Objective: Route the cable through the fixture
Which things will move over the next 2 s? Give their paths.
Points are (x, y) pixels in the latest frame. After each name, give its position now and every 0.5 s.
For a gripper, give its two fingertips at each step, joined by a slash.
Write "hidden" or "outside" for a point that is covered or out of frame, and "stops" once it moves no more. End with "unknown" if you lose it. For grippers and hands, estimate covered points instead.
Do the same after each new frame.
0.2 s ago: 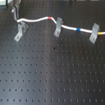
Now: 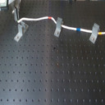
robot gripper: (17, 21)/(19, 21) (20, 24)/(22, 23) (21, 25)/(23, 24) (20, 22)/(22, 21) (19, 21)/(21, 20)

